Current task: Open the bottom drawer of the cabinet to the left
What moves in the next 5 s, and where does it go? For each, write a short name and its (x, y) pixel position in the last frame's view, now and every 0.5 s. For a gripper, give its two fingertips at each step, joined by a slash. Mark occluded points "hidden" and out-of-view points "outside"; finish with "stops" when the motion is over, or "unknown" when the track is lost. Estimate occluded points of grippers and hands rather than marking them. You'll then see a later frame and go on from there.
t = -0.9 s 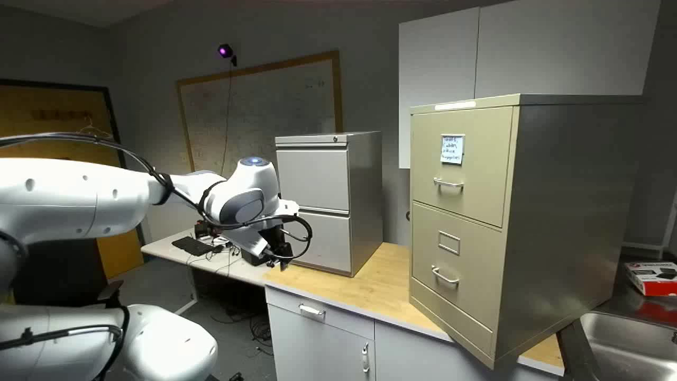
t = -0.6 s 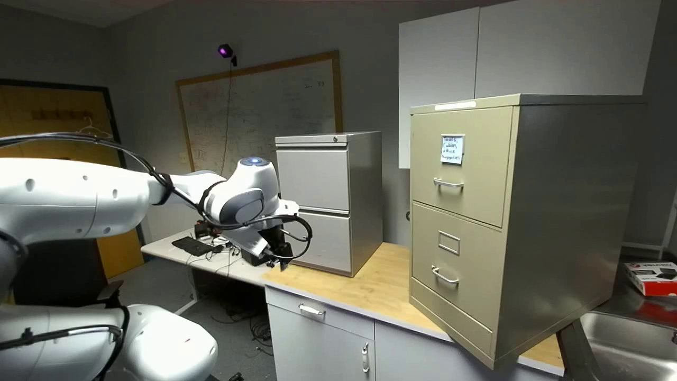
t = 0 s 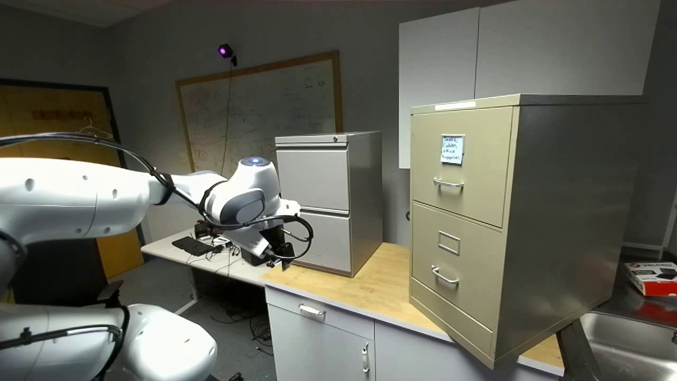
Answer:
gripper: (287, 266)/(266, 254) (311, 262)/(292, 248) (350, 264)/(332, 245) (382, 272)/(368, 246) (413, 291)/(403, 262) (448, 290)/(437, 260) (456, 275)/(446, 247) (437, 279)/(430, 254) (443, 294)/(437, 268) (449, 300)/(445, 273) (450, 292)/(447, 271)

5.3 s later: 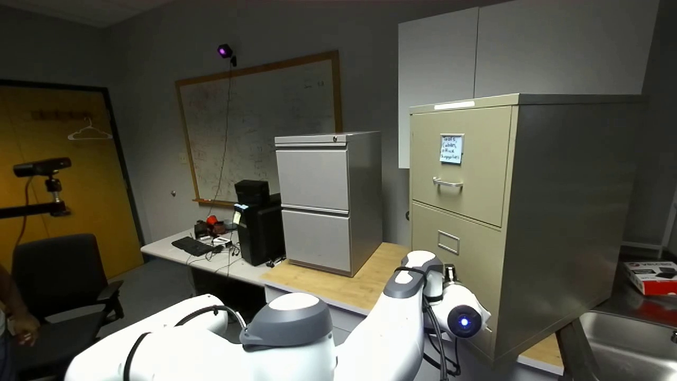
beige metal drawer: (456, 267) (456, 267) (456, 267) (448, 271) (440, 275) (429, 280) (419, 287) stops
gripper: (449, 289)/(448, 278) (445, 279)/(444, 276) (442, 278)/(442, 275) (439, 280)/(438, 277) (420, 287)/(419, 285) (389, 298)/(389, 296) (363, 307)/(362, 305) (359, 309)/(358, 307) (359, 309)/(358, 307) (360, 312)/(357, 304) (366, 327)/(354, 303)

